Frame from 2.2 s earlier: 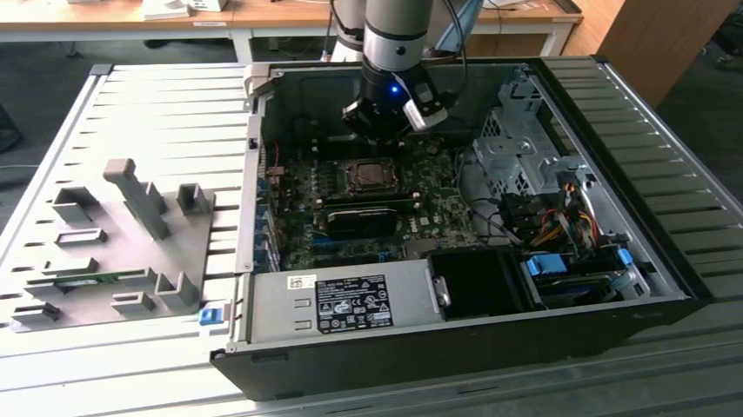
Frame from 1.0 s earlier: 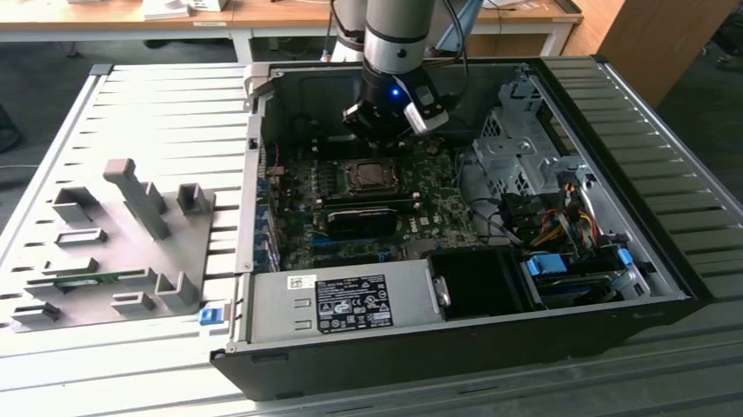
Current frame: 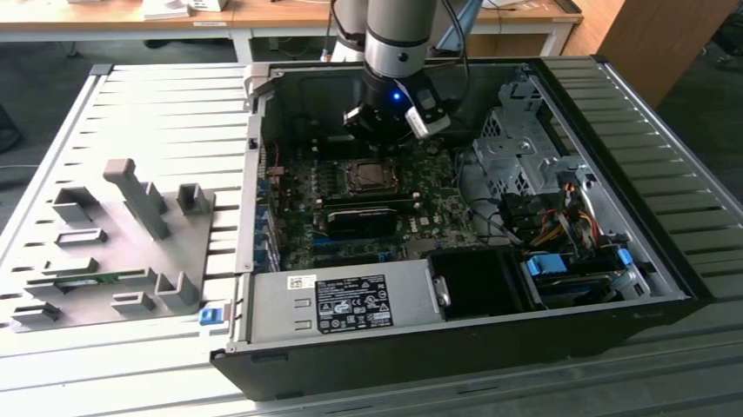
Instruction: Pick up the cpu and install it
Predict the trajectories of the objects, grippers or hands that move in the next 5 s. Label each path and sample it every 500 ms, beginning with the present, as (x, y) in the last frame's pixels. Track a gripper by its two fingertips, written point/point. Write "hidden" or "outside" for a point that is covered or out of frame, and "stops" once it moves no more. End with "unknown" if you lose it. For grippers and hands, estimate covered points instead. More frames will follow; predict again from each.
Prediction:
gripper: (382, 164)/(382, 164) (382, 164)/(382, 164) (383, 157)/(382, 157) (383, 153)/(383, 153) (384, 157)/(383, 157) (385, 165)/(385, 165) (384, 171)/(384, 171) (385, 176)/(385, 176) (384, 176)/(384, 176) stops

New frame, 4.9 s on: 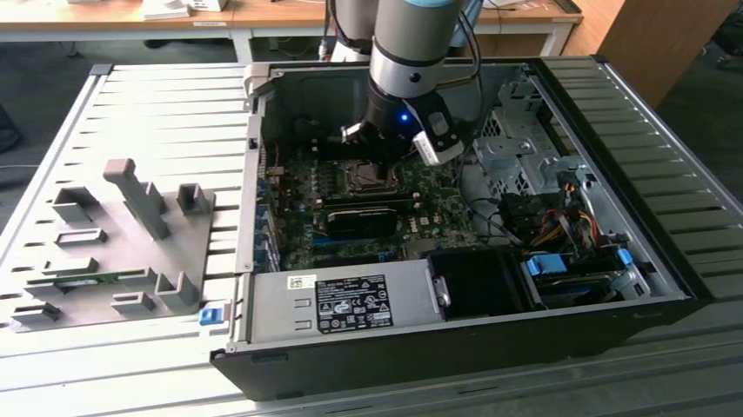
metal CPU socket lever: (385, 183) (383, 184) (381, 185) (378, 186) (376, 188) (375, 189) stops
gripper: (383, 181)/(383, 181) (376, 183)/(376, 184) (368, 187)/(368, 187) (365, 190)/(364, 190) (363, 194)/(363, 194) (363, 197)/(362, 197) (361, 197)/(361, 197) (358, 198)/(357, 199) stops

